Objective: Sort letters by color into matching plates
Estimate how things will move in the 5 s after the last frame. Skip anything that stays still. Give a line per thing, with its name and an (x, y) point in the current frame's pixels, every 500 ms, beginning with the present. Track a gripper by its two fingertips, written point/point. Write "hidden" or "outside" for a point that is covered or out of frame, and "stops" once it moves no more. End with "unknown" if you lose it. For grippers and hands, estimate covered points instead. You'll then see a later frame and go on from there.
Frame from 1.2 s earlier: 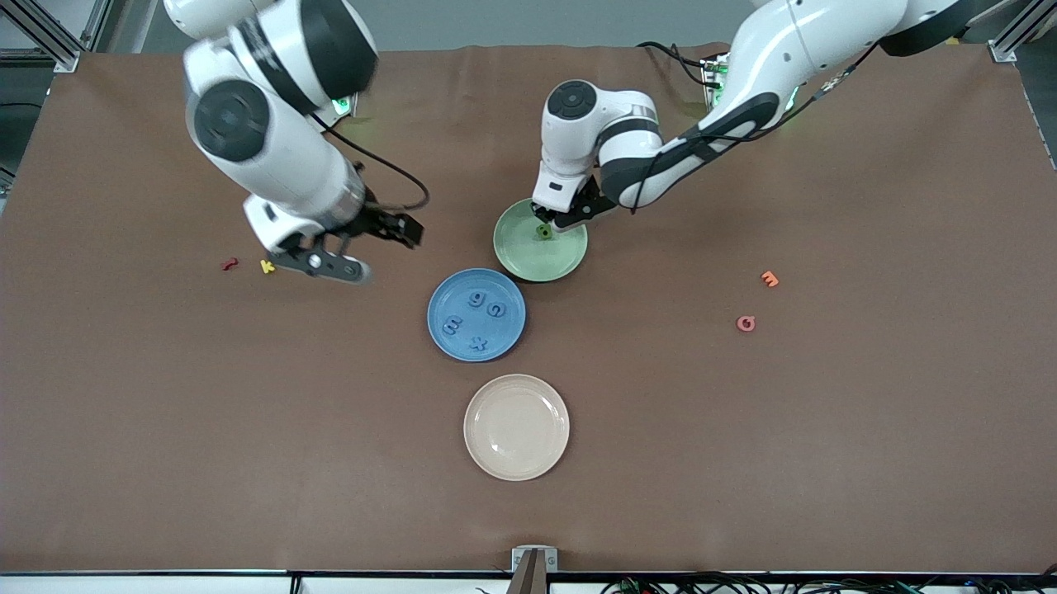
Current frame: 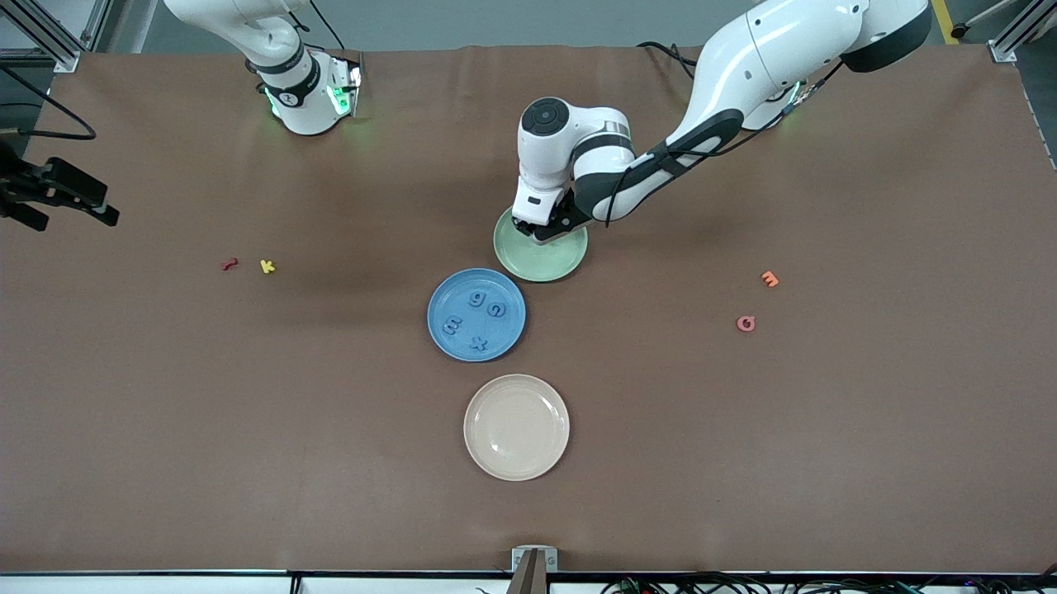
robot's left gripper: (537, 236)/(551, 230) (534, 232)/(547, 227) (536, 234)/(549, 229) (528, 236)/(555, 223) (525, 248)/(561, 229) (582, 299)/(621, 277) (715, 349)/(763, 327) (796, 369)/(850, 351) (829, 368)/(887, 355) (862, 349)/(922, 341) (946, 291)/(1008, 280)
robot's right gripper: (51, 225)/(116, 220) (30, 240)/(99, 235) stops

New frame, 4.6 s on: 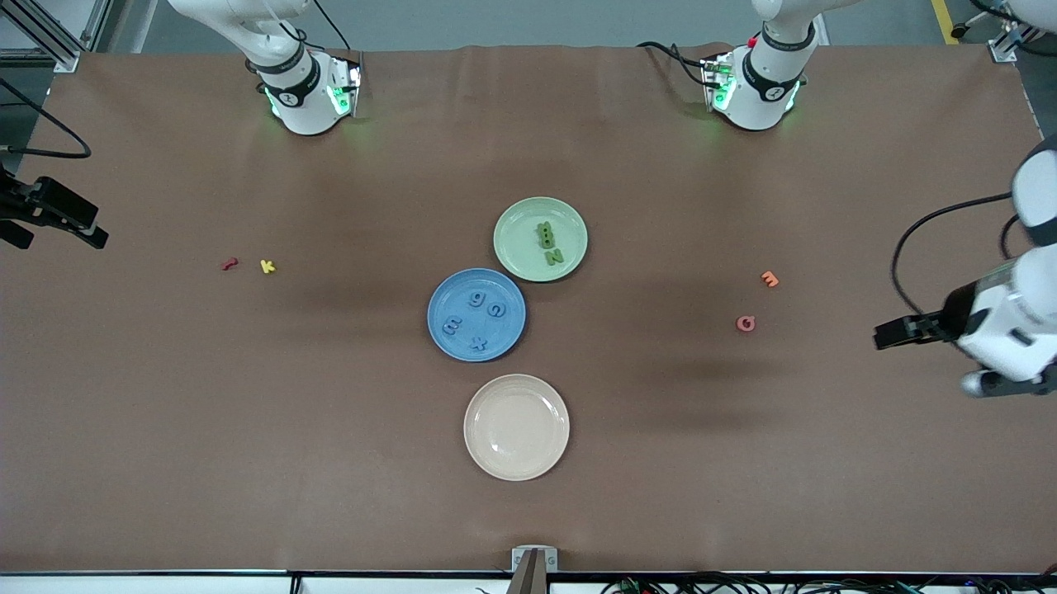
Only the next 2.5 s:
robot's left gripper: (880, 344)/(941, 337) (948, 279)/(1012, 268) (933, 225)/(1000, 216) (896, 204)/(968, 200) (886, 197)/(958, 194) (886, 194)/(958, 191)

